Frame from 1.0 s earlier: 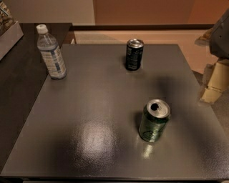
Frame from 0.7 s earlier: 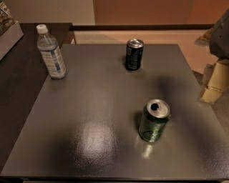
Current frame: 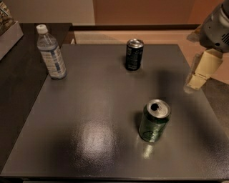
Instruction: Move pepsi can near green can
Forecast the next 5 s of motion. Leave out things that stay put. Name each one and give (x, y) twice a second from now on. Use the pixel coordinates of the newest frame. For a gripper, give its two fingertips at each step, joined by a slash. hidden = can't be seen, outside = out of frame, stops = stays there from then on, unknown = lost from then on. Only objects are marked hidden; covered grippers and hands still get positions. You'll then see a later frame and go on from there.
dark Pepsi can: (134, 55) (134, 55) (134, 55) (134, 55) (134, 55) (134, 55) (134, 55) (135, 54) (137, 54) (147, 58) (157, 61)
robot gripper: (188, 90)/(188, 38) (171, 76)/(179, 31) (159, 68)/(173, 29) (149, 64)/(166, 30) (138, 62)/(156, 31) (128, 61)/(145, 33) (123, 61)/(139, 34) (126, 56)/(135, 41) (130, 55)/(136, 43) (140, 59)/(145, 46) (150, 64)/(155, 49)

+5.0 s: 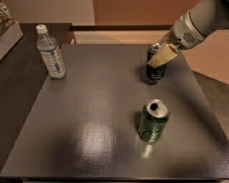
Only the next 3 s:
dark Pepsi can: (157, 61) (164, 73) (171, 86) (173, 98) (174, 105) (175, 107) (178, 109)
green soda can: (154, 121) (154, 121) (154, 121) (154, 121) (153, 122) (153, 124) (154, 129)
robot gripper: (150, 64)/(155, 49) (158, 76)/(161, 58) (164, 89)/(167, 70) (167, 100)/(169, 80) (168, 108)/(170, 87) (168, 114)/(174, 85) (171, 129)/(184, 77)

